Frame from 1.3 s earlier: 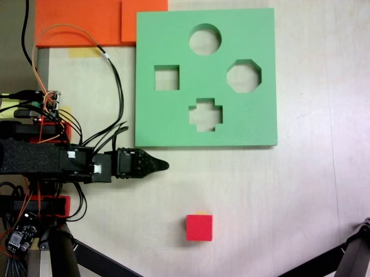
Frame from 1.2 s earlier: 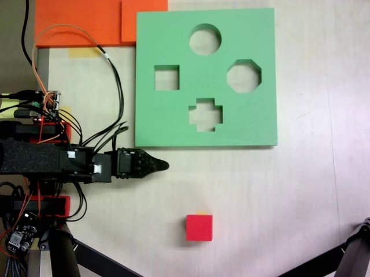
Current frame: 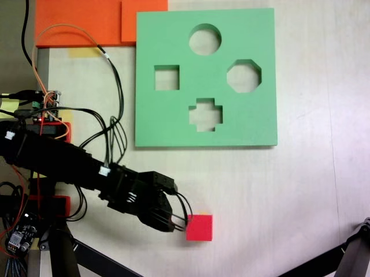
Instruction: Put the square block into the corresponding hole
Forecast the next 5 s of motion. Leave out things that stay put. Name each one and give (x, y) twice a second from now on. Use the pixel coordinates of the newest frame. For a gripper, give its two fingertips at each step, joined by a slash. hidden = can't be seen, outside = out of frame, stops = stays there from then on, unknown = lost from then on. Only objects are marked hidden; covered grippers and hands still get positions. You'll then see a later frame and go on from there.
red square block: (199, 227) (199, 227) (199, 227) (199, 221) (192, 208) (181, 159) (172, 92) (164, 72) (165, 74) stops
gripper: (176, 225)/(176, 201) (181, 256)/(181, 216) (197, 256)/(195, 218) (200, 240)/(200, 216) (193, 233)/(192, 212) (187, 191)/(186, 169) (173, 99)/(170, 78) (168, 88)/(166, 68) (167, 92)/(167, 72) (175, 106)/(168, 76) (181, 114)/(158, 113)

